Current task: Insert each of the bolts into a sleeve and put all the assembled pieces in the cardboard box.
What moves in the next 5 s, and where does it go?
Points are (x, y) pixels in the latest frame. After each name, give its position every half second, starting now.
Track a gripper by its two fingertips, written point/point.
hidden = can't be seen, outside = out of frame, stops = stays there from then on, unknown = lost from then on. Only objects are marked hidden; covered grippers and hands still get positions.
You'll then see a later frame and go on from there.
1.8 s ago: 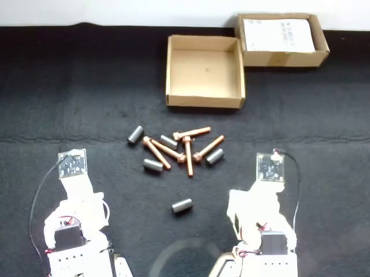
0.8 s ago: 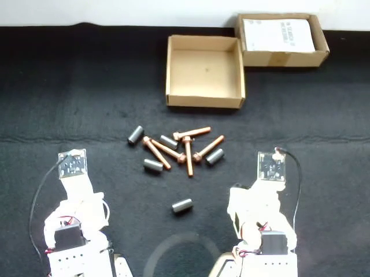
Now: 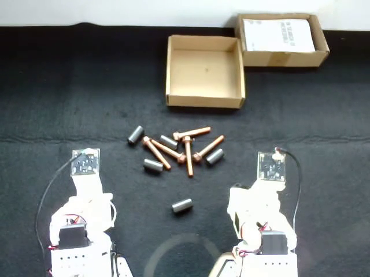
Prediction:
left gripper: (101, 203)/(105, 203) (101, 203)/(105, 203) (86, 195)/(91, 195) (74, 187)/(80, 186) (72, 177)/(77, 177) (76, 170)/(82, 171) (86, 168)/(94, 169) (88, 169)/(97, 171) stops
right gripper: (235, 186)/(240, 185) (235, 186)/(240, 185) (235, 186)/(240, 186) (240, 189)/(246, 188) (262, 186)/(268, 187) (258, 183)/(264, 183) (213, 184)/(219, 179) (188, 197)/(191, 185) (180, 208)/(180, 192) (183, 211)/(181, 198) (183, 210)/(181, 200)

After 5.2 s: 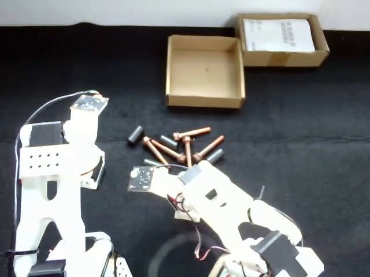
dark metal sleeve: (153, 166) (153, 166) (153, 166) (153, 166) (153, 166) (153, 166) (152, 168) (145, 176) (143, 178) stops
left gripper: (88, 169)/(98, 172) (87, 164)/(97, 167) (119, 156)/(130, 160) (128, 145)/(143, 149) (140, 147)/(157, 145) (142, 148)/(159, 143) (145, 150)/(159, 141) (140, 152)/(157, 143) (135, 152)/(154, 142) (142, 145)/(155, 140) (146, 142)/(154, 139)
right gripper: (183, 209)/(182, 200) (212, 144)/(219, 138) (272, 129)/(280, 129) (283, 139)/(291, 140) (280, 144)/(288, 144) (280, 144)/(288, 144) (280, 144)/(288, 144) (280, 144)/(288, 144) (280, 144)/(288, 144) (280, 144)/(288, 144) (268, 145)/(276, 145)

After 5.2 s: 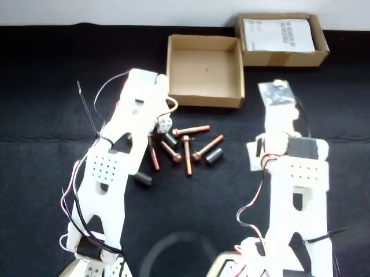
dark metal sleeve: hidden (242, 123) (215, 113) (186, 114) (165, 114) (145, 124) (145, 124) (143, 120) (157, 118) (160, 120) (161, 123)
copper bolt: (152, 151) (145, 125) (140, 108) (132, 111) (115, 103) (115, 99) (121, 97) (134, 94) (134, 98) (134, 94) (138, 93)
left gripper: (146, 141)/(153, 139) (140, 117)/(147, 115) (136, 100)/(143, 99) (128, 102)/(136, 102) (110, 99)/(119, 99) (110, 96)/(119, 96) (116, 93)/(124, 93) (129, 91)/(138, 91) (129, 95)/(138, 95) (128, 91)/(137, 91) (133, 89)/(141, 90)
right gripper: (260, 146)/(269, 145) (238, 126)/(247, 125) (210, 118)/(220, 115) (182, 119)/(191, 115) (160, 120)/(170, 115) (140, 129)/(150, 123) (140, 129)/(150, 123) (138, 125)/(148, 119) (151, 123)/(162, 118) (154, 126)/(165, 121) (156, 128)/(166, 124)

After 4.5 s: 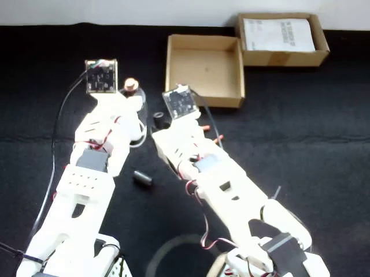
dark metal sleeve: (160, 120) (161, 123) (163, 127) (165, 133) (164, 134) (169, 135) (171, 135) (172, 136) (172, 136) (172, 136) (179, 132)
copper bolt: (134, 94) (138, 93) (142, 92) (156, 98) (154, 100) (162, 105) (163, 105) (163, 108) (164, 118) (169, 130) (178, 130)
left gripper: (128, 91)/(137, 91) (133, 89)/(141, 90) (137, 88)/(146, 89) (151, 93)/(159, 95) (150, 96)/(158, 98) (157, 101)/(165, 103) (158, 101)/(166, 103) (158, 104)/(166, 106) (160, 114)/(168, 115) (161, 125)/(174, 129) (144, 124)/(168, 130)
right gripper: (154, 126)/(165, 121) (156, 128)/(166, 124) (157, 131)/(168, 127) (159, 137)/(170, 133) (159, 138)/(170, 134) (164, 138)/(174, 134) (166, 138)/(176, 133) (166, 139)/(177, 134) (166, 139)/(177, 134) (167, 139)/(177, 134) (173, 134)/(184, 130)

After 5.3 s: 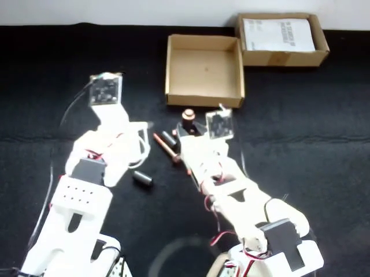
dark metal sleeve: (188, 125) (200, 96) (212, 68) (203, 57) hidden hidden (203, 75) stops
copper bolt: (188, 122) (200, 94) (212, 66) (203, 55) hidden hidden (202, 72) stops
left gripper: (123, 119)/(152, 125) (115, 136)/(137, 136) (108, 152)/(122, 148) (106, 156)/(118, 151) stops
right gripper: (182, 127)/(193, 124) (194, 99)/(205, 96) (206, 70)/(217, 69) (199, 60)/(209, 59) (196, 59)/(212, 57) (202, 67)/(218, 64) (210, 74)/(225, 72) (223, 87)/(239, 86) (232, 127)/(247, 125) (219, 156)/(233, 154) (209, 162)/(223, 159)

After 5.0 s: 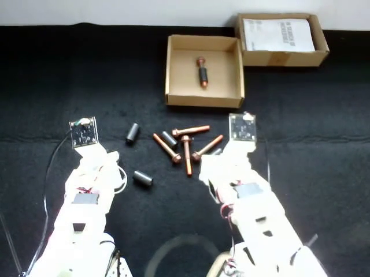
dark metal sleeve: (214, 156) hidden hidden hidden hidden hidden (232, 144) (241, 165) (243, 173) stops
left gripper: (108, 157)/(118, 153) (108, 157)/(118, 154) (108, 158)/(118, 154) (108, 158)/(118, 154) (108, 158)/(118, 154) (109, 158)/(119, 155) (123, 155)/(133, 154) (160, 151)/(171, 151) (178, 145)/(191, 146) (182, 145)/(197, 145) (182, 144)/(197, 143)
right gripper: (209, 162)/(223, 159) (208, 156)/(222, 160) (209, 153)/(221, 161) (210, 152)/(220, 161) (214, 150)/(221, 157) (224, 141)/(232, 145) (227, 146)/(238, 147) (234, 167)/(247, 168) (236, 174)/(249, 176) stops

